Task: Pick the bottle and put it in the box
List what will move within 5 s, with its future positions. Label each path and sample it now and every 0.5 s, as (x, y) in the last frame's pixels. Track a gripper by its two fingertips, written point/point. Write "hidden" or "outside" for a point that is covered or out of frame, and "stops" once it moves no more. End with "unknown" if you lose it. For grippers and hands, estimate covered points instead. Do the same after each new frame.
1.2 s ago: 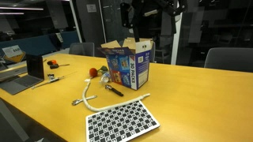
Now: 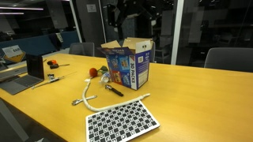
gripper: (150, 35)/(123, 39) (112, 34)/(94, 32) (96, 38)/(84, 32) (83, 45)/(73, 38) (78, 58)/(67, 52) (90, 73)/(79, 69) (102, 75)/(91, 73) (108, 77)/(98, 76) (112, 76)/(102, 76) (110, 76)/(102, 75) (106, 76)/(103, 76)

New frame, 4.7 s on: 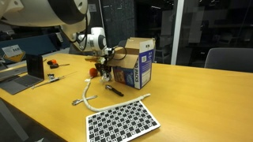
clear plastic bottle: (106, 77) (106, 74) (108, 61) (110, 38) (116, 27) (120, 23) (125, 31) (129, 40) (132, 46) hidden hidden
gripper: (108, 77)/(102, 75) (105, 76)/(103, 76) (107, 62)/(105, 62) (104, 32)/(102, 32) (107, 12)/(105, 12) (118, 29)/(116, 29) (125, 42)/(123, 42) (129, 45)/(121, 45) (130, 45)/(119, 44) (133, 34)/(122, 35) (136, 6)/(123, 10)

